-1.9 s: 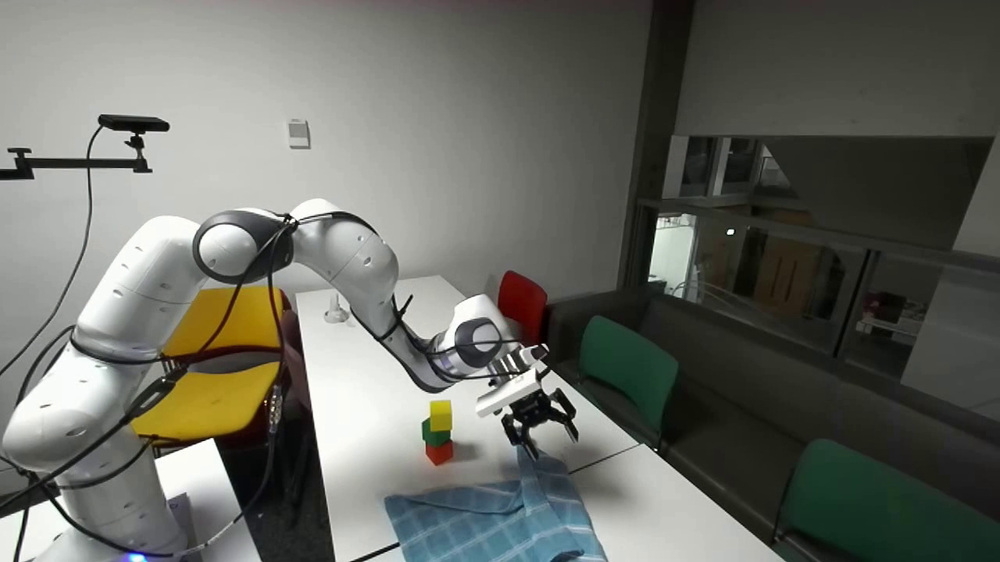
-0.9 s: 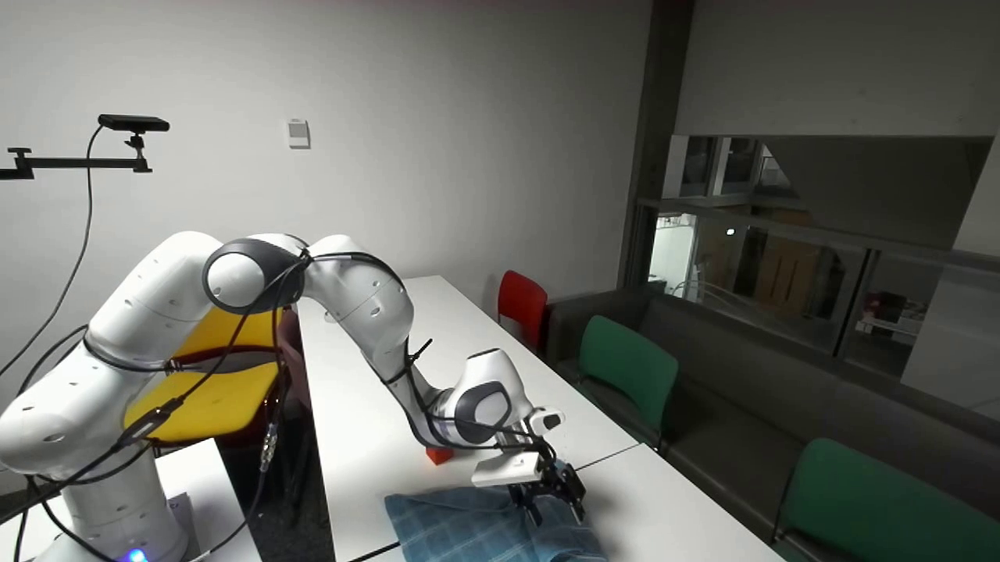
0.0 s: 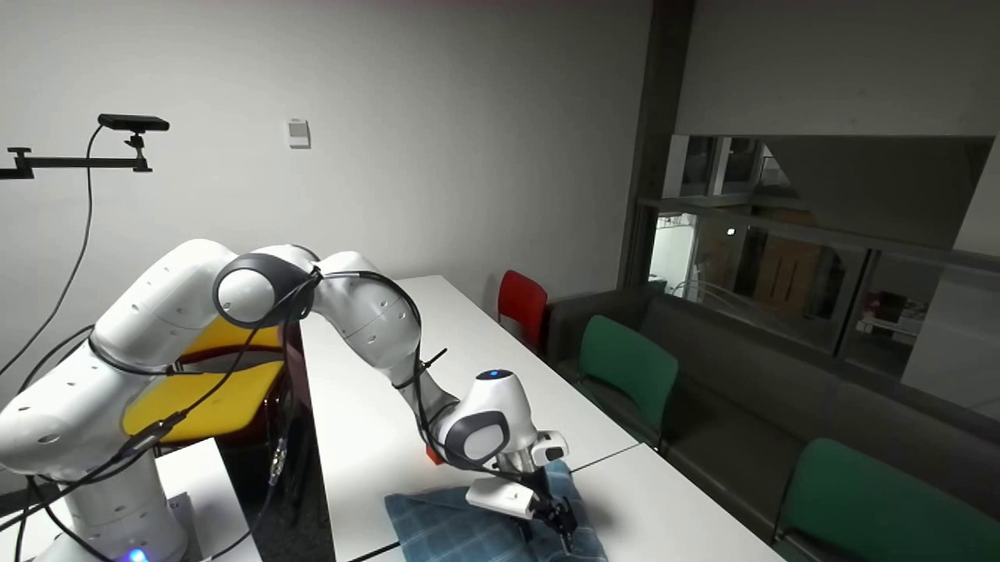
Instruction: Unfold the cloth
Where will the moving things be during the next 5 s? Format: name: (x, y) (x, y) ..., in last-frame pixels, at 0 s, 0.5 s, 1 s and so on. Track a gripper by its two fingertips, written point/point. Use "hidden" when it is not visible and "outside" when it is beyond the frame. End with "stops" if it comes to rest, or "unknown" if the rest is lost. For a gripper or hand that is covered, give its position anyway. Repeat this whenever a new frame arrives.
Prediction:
blue checkered cloth: (498, 526) (499, 527) (502, 529) (503, 529) (505, 529) (510, 532) stops
gripper: (569, 551)/(531, 540) outside/(529, 548) (558, 560)/(539, 553) (551, 558)/(549, 557) (557, 557)/(555, 556) outside (579, 560)/(577, 560) (596, 557)/(594, 556) (606, 547)/(605, 546) (604, 550)/(602, 549) outside

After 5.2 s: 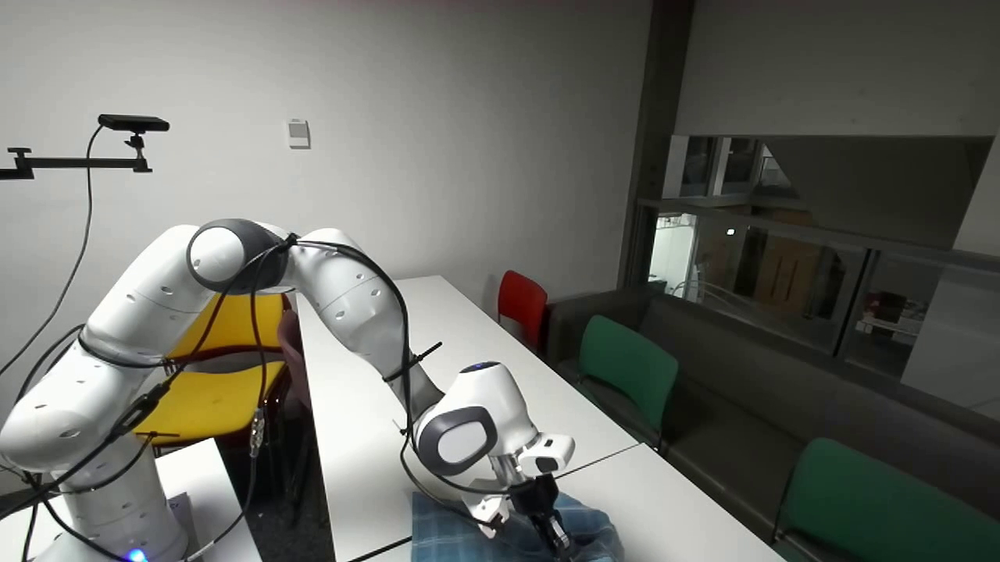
blue checkered cloth: (514, 537) (507, 536) (502, 536) (497, 537) (492, 539) (492, 539) (486, 539) (478, 539) (472, 539) stops

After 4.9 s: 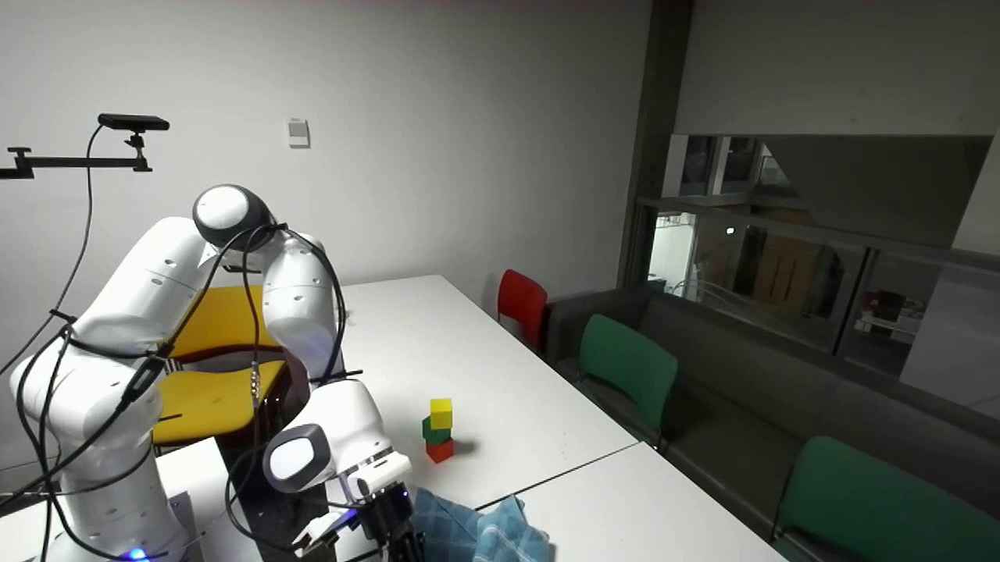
gripper: outside outside outside outside (542, 541)/(542, 539) (544, 552)/(543, 536) outside/(541, 524) outside/(516, 530) outside/(471, 543) outside/(465, 558) outside/(464, 547)

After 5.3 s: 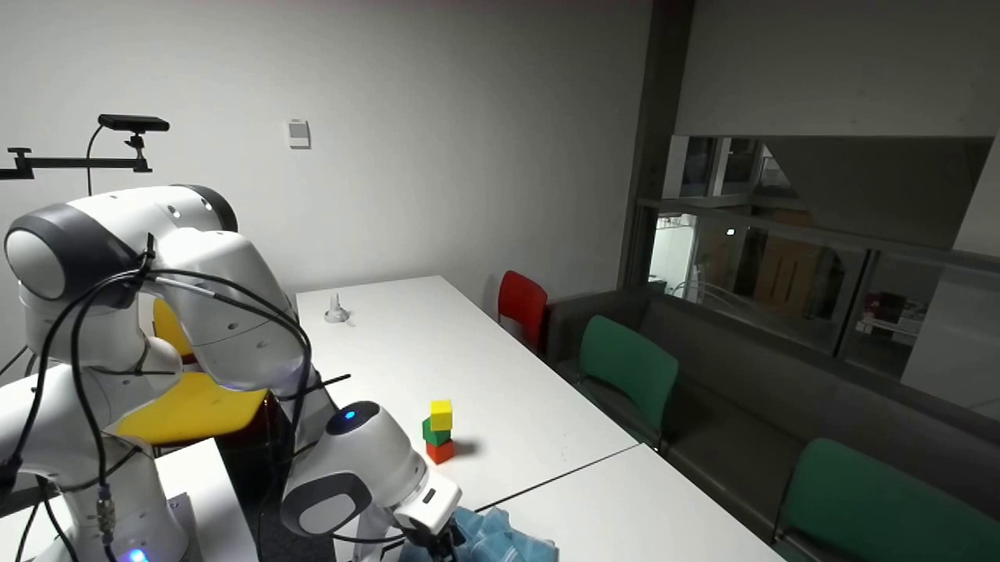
gripper: outside/(463, 544) outside/(477, 551) outside/(483, 545) outside/(480, 546) outside/(488, 538) outside/(495, 552) outside outside outside outside outside

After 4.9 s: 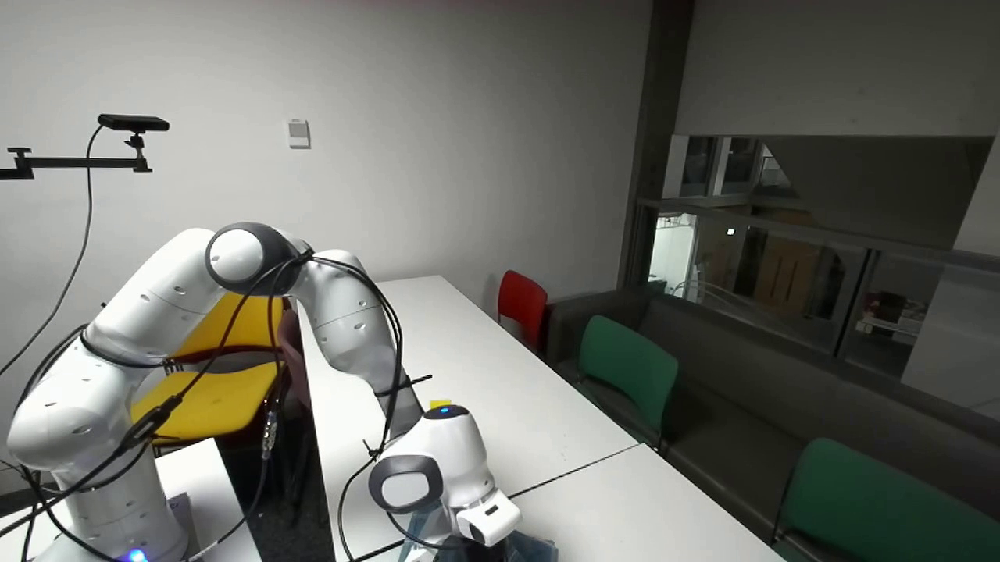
blue checkered cloth: (473, 543) (473, 543) (473, 543) (477, 543) (484, 542) (497, 539) (500, 543) stops
gripper: outside outside outside (536, 543)/(536, 542) (542, 520)/(542, 519) (566, 504)/(566, 503) (577, 514)/(577, 513) (587, 544)/(587, 543) (585, 556)/(585, 555) (585, 555)/(585, 554) (583, 547)/(583, 546)

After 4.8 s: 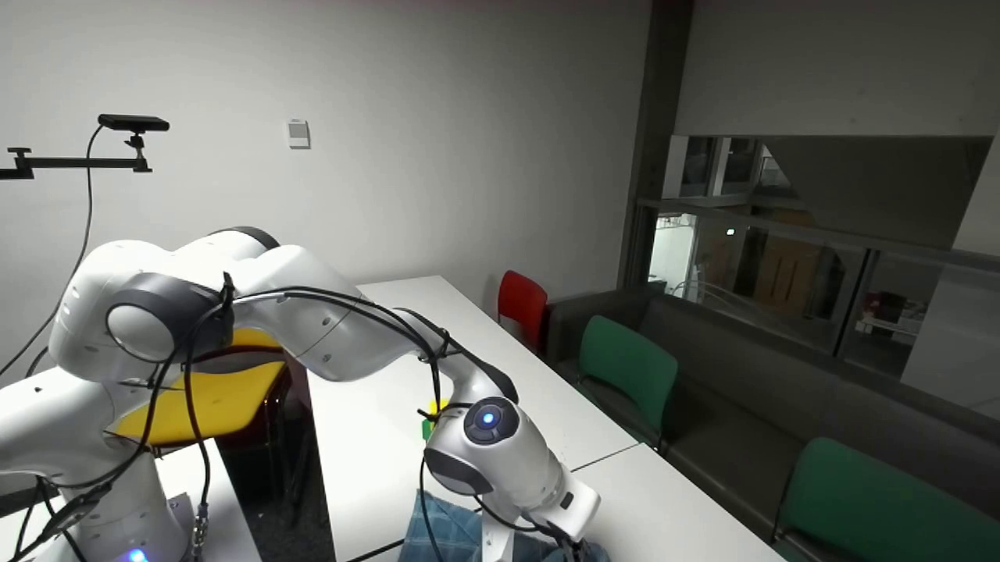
blue checkered cloth: (500, 548) (505, 543) (517, 534) (520, 536) (517, 540) stops
gripper: (585, 553)/(584, 552) (588, 528)/(588, 527) (602, 485)/(602, 485) (605, 487)/(609, 481) (596, 511)/(616, 483) (594, 515)/(620, 476) (585, 535)/(613, 495) (568, 556)/(599, 515) outside/(599, 536) outside/(569, 520) outside/(543, 524)

